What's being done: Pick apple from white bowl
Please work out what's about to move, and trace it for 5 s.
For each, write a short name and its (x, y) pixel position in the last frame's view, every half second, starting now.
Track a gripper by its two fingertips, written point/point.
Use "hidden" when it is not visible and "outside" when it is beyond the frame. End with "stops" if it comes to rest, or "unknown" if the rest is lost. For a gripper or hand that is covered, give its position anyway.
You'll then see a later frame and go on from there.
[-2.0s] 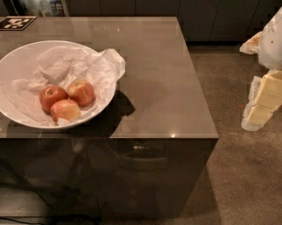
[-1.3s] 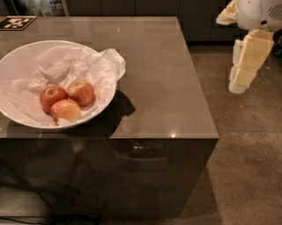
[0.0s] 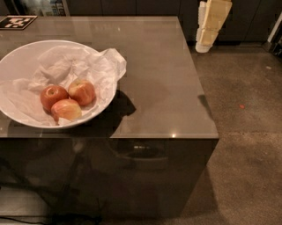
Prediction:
robot gripper: (202, 51)/(184, 0) (180, 44)/(164, 0) (158, 38)/(143, 0) (142, 40)/(126, 0) (117, 42)/(101, 0) (109, 47)/(92, 0) (103, 58)/(86, 7) (97, 71)/(80, 18) (85, 82)/(67, 32) (74, 94)/(55, 45) (70, 100)/(50, 52)

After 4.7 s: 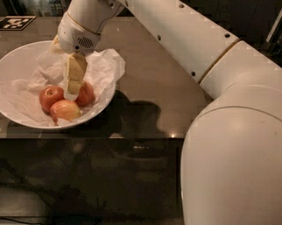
dark red apple: (53, 99) (53, 99) (53, 99) (53, 99) (53, 99) (53, 99) (53, 99) (53, 99) (52, 98) (51, 97) (49, 95)
red-yellow apple: (65, 112) (65, 112) (65, 112) (65, 112) (65, 112) (65, 112) (65, 112) (65, 112) (63, 112) (60, 112) (57, 111)
crumpled white paper: (65, 85) (65, 85) (65, 85) (65, 85) (65, 85) (65, 85) (65, 85) (65, 86) (66, 88) (68, 90) (69, 91)
robot gripper: (70, 98)/(51, 49) (72, 101)/(53, 53) (76, 103)/(58, 55) (79, 104)/(61, 57) (79, 105)/(59, 60) (80, 107)/(59, 64) (81, 113)/(61, 71) (82, 115)/(63, 77) (81, 115)/(64, 81) (78, 115)/(65, 83) (75, 114)/(66, 86)

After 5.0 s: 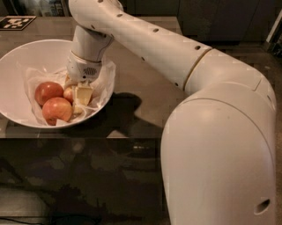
red-yellow apple: (77, 94) (82, 92) (89, 88) (91, 85) (92, 80) (92, 74) (89, 69) (91, 59) (96, 46) (92, 33) (88, 29)
dark red apple: (49, 95) (55, 95) (60, 95) (63, 95) (65, 94) stops
red-yellow apple: (57, 111) (62, 111) (68, 110) (72, 109) stops
crumpled white paper: (69, 91) (70, 91) (74, 89) (77, 87) (78, 85) (80, 82) stops
robot gripper: (75, 114)/(66, 86) (82, 110)/(72, 82) (88, 103)/(77, 76) (91, 101)/(80, 73) (91, 95)/(80, 69) (90, 88)/(80, 62) (88, 83)/(77, 58) (91, 74)/(78, 49) (94, 63)/(82, 37) (91, 51)/(78, 25) (86, 47)/(74, 20)

